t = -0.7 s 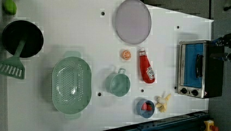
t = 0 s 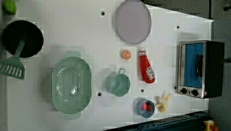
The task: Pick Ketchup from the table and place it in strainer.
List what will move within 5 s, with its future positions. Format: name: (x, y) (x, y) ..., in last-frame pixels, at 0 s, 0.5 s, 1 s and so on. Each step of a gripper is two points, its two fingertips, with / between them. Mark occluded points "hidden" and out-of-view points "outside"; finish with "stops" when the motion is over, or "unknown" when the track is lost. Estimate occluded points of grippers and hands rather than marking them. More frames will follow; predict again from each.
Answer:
red ketchup bottle: (146, 67) (146, 67) (146, 67) (146, 67) (146, 67) (149, 64) (166, 61) (169, 58) (144, 61) (110, 73) (77, 84)
black robot gripper: (222, 60)/(230, 67) (198, 62)/(205, 67) (174, 65)/(181, 67) (152, 68)/(158, 68) (141, 75)/(150, 74) (143, 73)/(151, 72) (159, 71)/(167, 70) (159, 70)/(167, 70) (134, 74)/(144, 75) (115, 81)/(123, 81) (96, 87)/(102, 87)

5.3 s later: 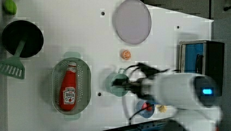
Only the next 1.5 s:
black robot gripper: (112, 83)/(120, 84) (183, 59)/(195, 75) (215, 58)/(221, 77) (213, 64)/(221, 82)

